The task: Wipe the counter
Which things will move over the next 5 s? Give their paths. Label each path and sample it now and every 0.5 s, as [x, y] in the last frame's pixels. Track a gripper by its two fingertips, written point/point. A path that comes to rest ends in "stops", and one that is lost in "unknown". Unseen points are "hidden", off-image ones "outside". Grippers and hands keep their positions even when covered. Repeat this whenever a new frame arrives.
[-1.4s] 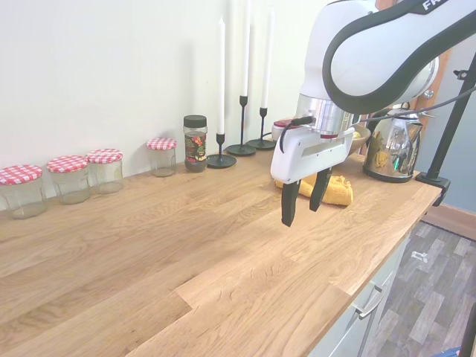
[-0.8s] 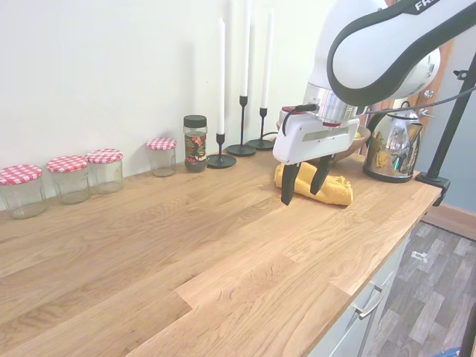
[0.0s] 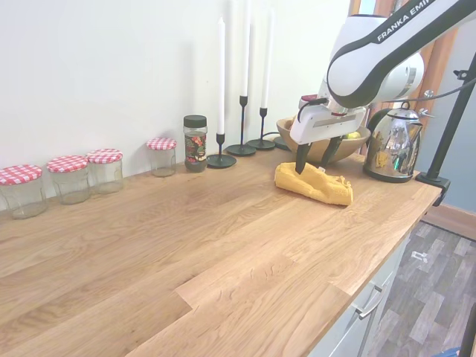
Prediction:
yellow cloth: [315, 184] [315, 184] [315, 184] [315, 184] [317, 183] [319, 182] [320, 181] [299, 186] [266, 199] [232, 222] [201, 244]
robot gripper: [298, 173]/[323, 167] [302, 179]/[325, 172] [305, 183]/[326, 176] [305, 183]/[326, 176] [310, 182]/[325, 177] [313, 181]/[324, 177] [315, 181]/[324, 177] [294, 186]/[304, 181] [260, 198]/[269, 192] [225, 219]/[234, 211] [191, 243]/[201, 233]

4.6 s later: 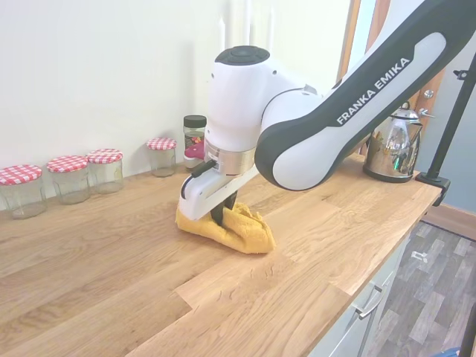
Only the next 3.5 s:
yellow cloth: [225, 227] [195, 248] [216, 230] [237, 211] [263, 193] [295, 183] [303, 181] [305, 181]
robot gripper: [218, 224]/[228, 215] [184, 248]/[194, 237] [208, 229]/[218, 220] [231, 210]/[241, 202] [257, 194]/[268, 187] [291, 183]/[301, 178] [297, 181]/[309, 176] [300, 182]/[311, 176]

